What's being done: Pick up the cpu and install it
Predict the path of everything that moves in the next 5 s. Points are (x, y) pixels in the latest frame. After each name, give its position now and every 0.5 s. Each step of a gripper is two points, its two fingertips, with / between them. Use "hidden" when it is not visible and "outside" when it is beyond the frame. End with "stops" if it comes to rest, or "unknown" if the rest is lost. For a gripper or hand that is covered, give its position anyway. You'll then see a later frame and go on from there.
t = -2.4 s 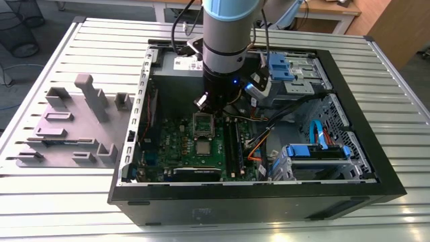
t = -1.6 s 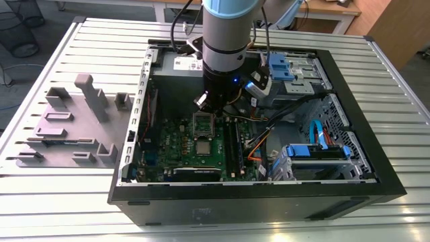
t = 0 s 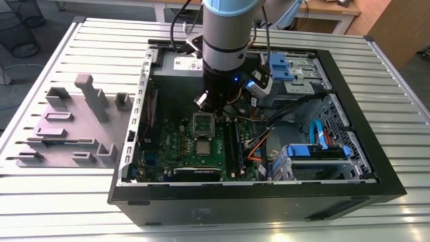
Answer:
metal CPU socket cover: (204, 126) (204, 126) (203, 125) (203, 125) (203, 130) (203, 136) (203, 141) (203, 146) stops

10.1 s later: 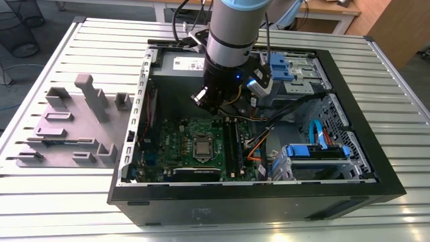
gripper: (214, 114)/(214, 114) (214, 114)/(214, 114) (214, 114)/(214, 114) (214, 117)/(214, 117) (214, 122)/(214, 122) (213, 126)/(213, 126) (213, 131)/(212, 131) (212, 135)/(212, 135) (212, 139)/(211, 139) (210, 145)/(210, 146) (210, 151)/(210, 151)

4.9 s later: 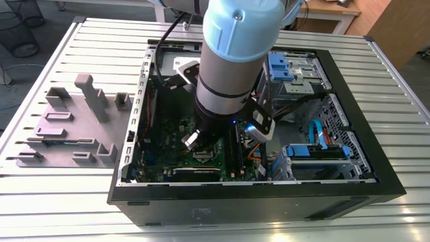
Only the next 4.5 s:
gripper: (210, 151)/(210, 151) (210, 152)/(209, 152) (210, 152)/(209, 152) (210, 154)/(209, 154) (209, 156)/(209, 157) (209, 158)/(209, 158) (209, 159)/(209, 159) stops

